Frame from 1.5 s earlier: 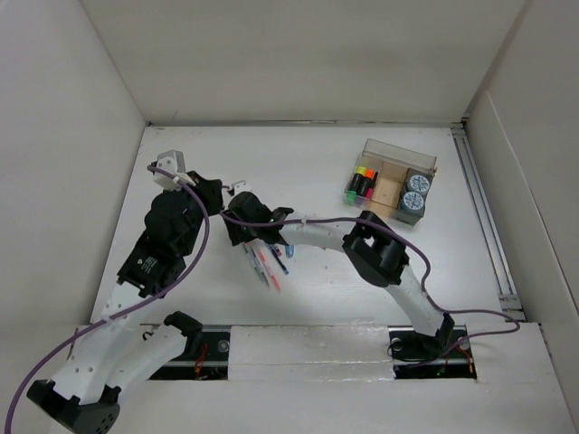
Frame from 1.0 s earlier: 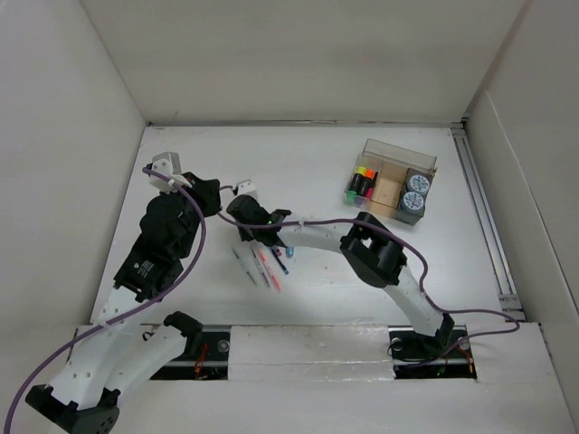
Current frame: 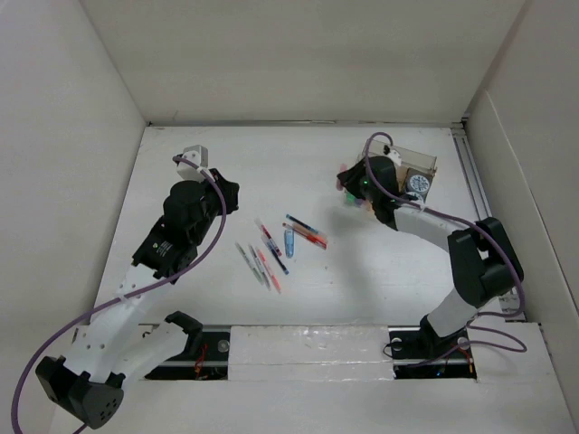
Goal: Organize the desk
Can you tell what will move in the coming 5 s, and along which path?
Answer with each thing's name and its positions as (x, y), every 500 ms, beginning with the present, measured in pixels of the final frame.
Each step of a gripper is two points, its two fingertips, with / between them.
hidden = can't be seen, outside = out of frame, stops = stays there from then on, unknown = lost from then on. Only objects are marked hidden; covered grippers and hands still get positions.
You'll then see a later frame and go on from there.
pink correction tape: (341, 176) (367, 163) (393, 150) (394, 154) (393, 160) (392, 165) (392, 165) (392, 165) (392, 165) hidden hidden
blue correction tape: (289, 243) (289, 243) (289, 243) (289, 243) (289, 243) (289, 243) (289, 243) (289, 242) (293, 219) (322, 189) (370, 171)
robot's right gripper: (338, 175)/(342, 178) (393, 162)/(396, 167) (394, 149)/(396, 154) (394, 145)/(397, 154) (357, 161)/(357, 161) (281, 222)/(294, 223) (284, 236)/(298, 236) (286, 238)/(293, 238) (288, 229)/(295, 229) (313, 187)/(318, 190) (387, 160)/(389, 165)

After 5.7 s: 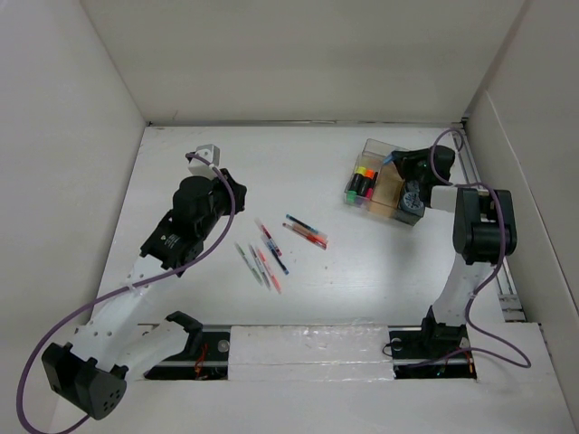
clear desk organizer: (391, 182) (391, 182) (391, 182) (390, 182) (387, 182) (367, 192) (357, 196) stops
pink correction tape: hidden hidden hidden (391, 165) (389, 165) (369, 172) (361, 175) stops
blue correction tape: (390, 157) hidden hidden (372, 166) (369, 166) (350, 176) (341, 180) stops
robot's left gripper: (239, 187)/(244, 186) (241, 188)/(246, 188) (243, 189)/(248, 189) (246, 190)/(251, 190) (245, 188)/(249, 188) (245, 188)/(250, 187) (245, 188)/(250, 188) (246, 189)/(251, 188) (229, 184)/(233, 183) (217, 182)/(221, 181) (214, 182)/(219, 181)
robot's right gripper: (394, 153)/(394, 158) (399, 145)/(398, 157) (377, 161)/(377, 161) (372, 184)/(378, 191) (365, 195)/(367, 197) (339, 209)/(341, 211) (321, 204)/(321, 204) (280, 239)/(280, 239) (231, 249)/(236, 247) (237, 253)/(243, 251) (235, 262)/(240, 260)

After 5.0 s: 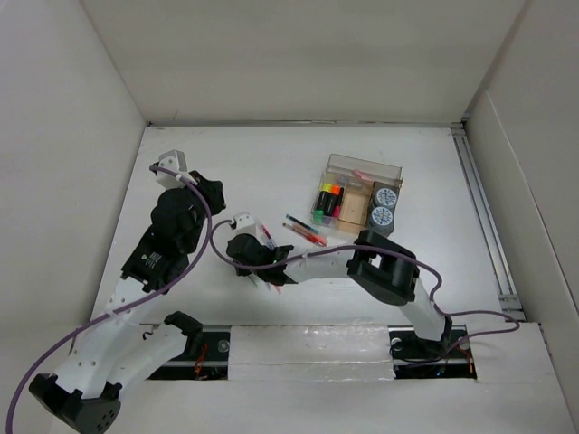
pale green pen: (246, 267) (243, 275) (246, 263) (311, 215) (353, 200) (356, 202) (355, 207) stops
robot's left gripper: (214, 182)/(219, 181) (208, 182)/(212, 180) (213, 182)/(217, 181) (225, 181)/(230, 180) (245, 188)/(255, 190) (239, 208)/(251, 214) (237, 221)/(249, 226) stops
robot's right gripper: (235, 262)/(240, 260) (232, 267)/(232, 267) (238, 255)/(238, 255) (310, 204)/(310, 204) (357, 192)/(357, 192) (359, 189)/(359, 189) (351, 186)/(357, 191) (294, 226)/(296, 226) (260, 260)/(267, 258) (262, 262)/(266, 260) (259, 263)/(262, 262)

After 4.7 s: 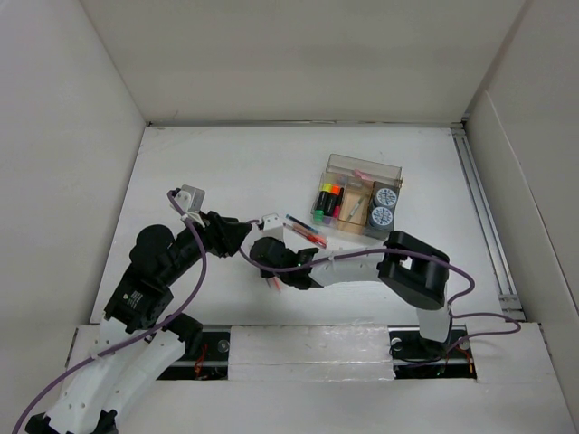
pale purple pen: (260, 267) (258, 267) (265, 242) (288, 215) (355, 187) (356, 194) (351, 204) stops
robot's right gripper: (260, 262)/(264, 261) (255, 265)/(258, 263) (254, 269)/(254, 269) (291, 201)/(291, 201) (364, 178)/(364, 178) (359, 187)/(359, 187) (356, 194)/(358, 198) (330, 194)/(330, 194) (262, 255)/(272, 255) (263, 262)/(273, 261) (260, 262)/(260, 262)

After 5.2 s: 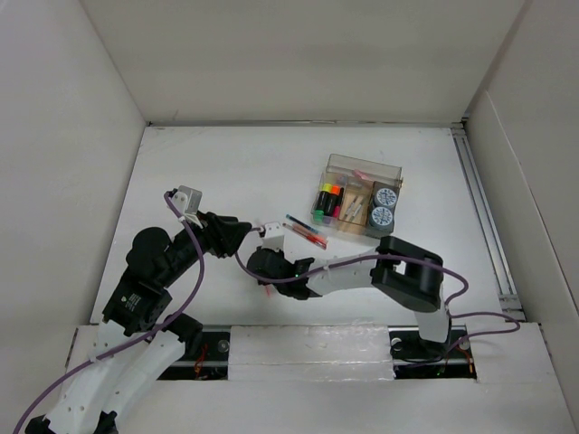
coral orange pen: (262, 273) (300, 227) (345, 203) (353, 198) (348, 204) stops
dark blue pen: hidden (276, 256) (276, 256) (276, 256) (276, 256) (276, 256) (276, 256) (276, 256) (276, 256) (269, 255) (255, 254)
robot's right gripper: (259, 266)/(259, 266) (282, 224)/(282, 224) (362, 187)/(362, 187) (358, 190)/(358, 190) (356, 192)/(359, 196) (333, 189)/(333, 189) (268, 242)/(279, 242) (269, 259)/(284, 258) (272, 261)/(286, 260) (265, 260)/(271, 259) (250, 254)/(258, 254)

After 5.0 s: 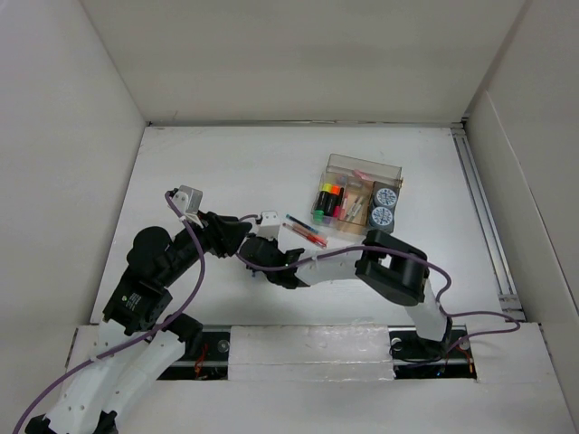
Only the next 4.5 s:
dark blue pen: (254, 254) (258, 251) (271, 242) (306, 218) (341, 199) (350, 199) hidden (363, 210) stops
robot's right gripper: (249, 254)/(257, 253) (251, 253)/(251, 253) (261, 237)/(261, 237) (305, 218)/(305, 218) (342, 198)/(342, 198) (352, 194)/(352, 194) (349, 188)/(356, 196) (273, 212)/(285, 214) (266, 233)/(280, 231) (268, 232)/(268, 232)

